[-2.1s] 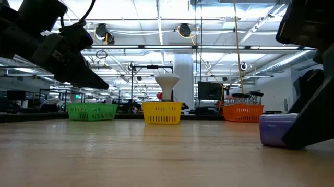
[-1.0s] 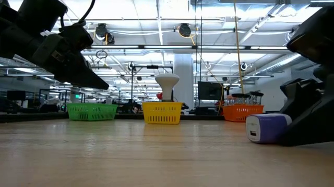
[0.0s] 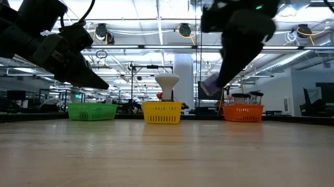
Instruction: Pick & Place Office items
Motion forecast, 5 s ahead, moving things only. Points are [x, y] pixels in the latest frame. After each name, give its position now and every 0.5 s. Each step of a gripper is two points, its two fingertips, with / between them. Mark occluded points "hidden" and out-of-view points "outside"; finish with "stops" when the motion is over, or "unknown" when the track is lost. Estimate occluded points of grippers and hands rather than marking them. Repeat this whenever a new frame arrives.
purple and white USB charger: [211, 85] [230, 108] [230, 113] [227, 118] [225, 121] [224, 118] [221, 112] [178, 87] [161, 92] [162, 105] [163, 105]
robot's right gripper: [220, 87]/[219, 88] [247, 113]/[244, 111] [242, 115]/[239, 113] [237, 116]/[233, 113] [230, 98]/[232, 96] [225, 117]/[230, 116] [219, 111]/[221, 112] [168, 77]/[170, 78] [161, 90]/[162, 90] [159, 100]/[161, 100] [161, 101]/[162, 101]

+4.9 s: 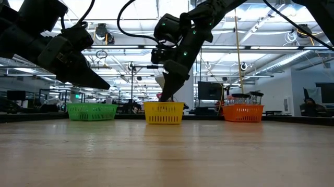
robot's left gripper: [110, 86]/[110, 86] [110, 86]/[110, 86] [110, 86]/[110, 86] [110, 86]/[110, 86] [110, 86]/[110, 86] [121, 93]/[122, 93] [145, 108]/[145, 108] [151, 106]/[151, 106] [138, 101]/[138, 101] [121, 104]/[121, 104] [116, 103]/[116, 103]
robot's right gripper: [161, 101]/[162, 101] [161, 100]/[162, 100] [164, 104]/[166, 103] [164, 106]/[166, 105] [163, 103]/[166, 102] [191, 94]/[191, 93] [198, 103]/[198, 103] [192, 99]/[192, 99] [196, 89]/[196, 89] [202, 80]/[202, 80] [201, 80]/[201, 80]

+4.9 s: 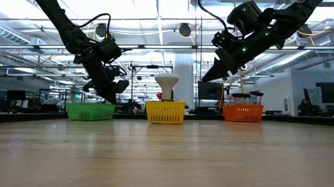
robot's left gripper: [116, 104]/[116, 104] [115, 100]/[115, 100] [128, 71]/[128, 71] [112, 56]/[112, 56] [99, 46]/[99, 46] [92, 39]/[92, 39] [87, 50]/[87, 50] stops
robot's right gripper: [201, 80]/[201, 80] [201, 80]/[201, 80] [215, 69]/[215, 69] [241, 62]/[241, 62] [254, 60]/[254, 60] [254, 61]/[254, 61] [253, 60]/[253, 60] stops

